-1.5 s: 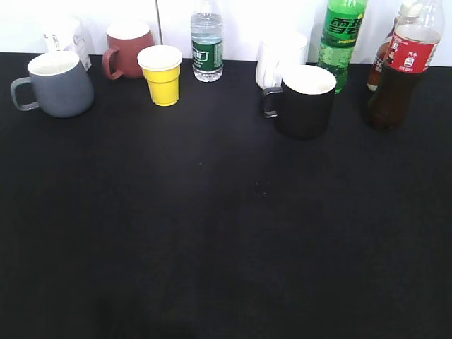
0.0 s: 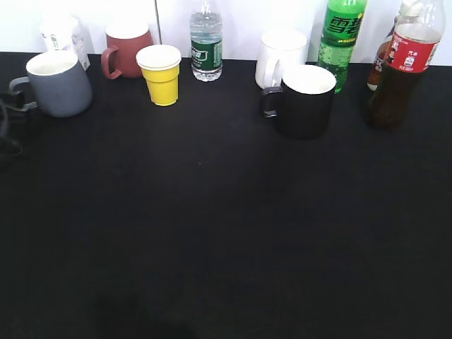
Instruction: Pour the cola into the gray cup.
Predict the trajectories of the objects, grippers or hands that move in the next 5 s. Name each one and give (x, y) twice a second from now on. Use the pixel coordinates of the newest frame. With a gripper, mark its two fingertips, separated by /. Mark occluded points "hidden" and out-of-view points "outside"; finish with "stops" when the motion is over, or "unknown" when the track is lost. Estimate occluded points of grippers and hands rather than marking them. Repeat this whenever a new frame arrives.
gray mug: (58, 84) (77, 89) (98, 96) (127, 108) (156, 120) (162, 122) (173, 124) (169, 127) stops
cola bottle with red label: (404, 65) (404, 65) (404, 65) (404, 65) (404, 65) (399, 43) (280, 34) (258, 34) (256, 39) (254, 44) (254, 45)
robot's left gripper: outside/(21, 96) (24, 81)/(28, 81) (78, 90)/(82, 91) (131, 103)/(135, 105) (132, 103)/(135, 105) (133, 104)/(137, 105) (147, 102)/(150, 104) (140, 101)/(144, 104) (139, 103)/(142, 105) (139, 99)/(143, 101) (139, 99)/(143, 101)
robot's right gripper: outside outside outside (410, 113)/(451, 112) (366, 79)/(402, 76) (369, 64)/(392, 56) (256, 42)/(275, 17) (276, 36)/(287, 6) (280, 34)/(284, 5) stops

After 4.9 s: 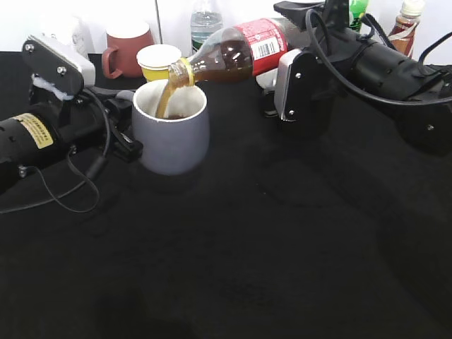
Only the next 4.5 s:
gray mug: (169, 126) (165, 121) (128, 103) (50, 78) (66, 84) stops
cola bottle with red label: (253, 48) (271, 34) (331, 23) (403, 42) (406, 43) (406, 52) (386, 64) stops
robot's left gripper: (139, 99)/(143, 101) (139, 96)/(142, 98) (101, 84)/(104, 85) (17, 78)/(21, 79) (30, 80)/(42, 81) (13, 90)/(34, 92) (3, 88)/(24, 90) outside outside outside
robot's right gripper: (280, 32)/(284, 3) (275, 36)/(289, 7) (297, 26)/(322, 19) (376, 44)/(404, 43) (379, 42)/(407, 42) (367, 76)/(389, 74) (367, 90)/(405, 88) outside outside outside

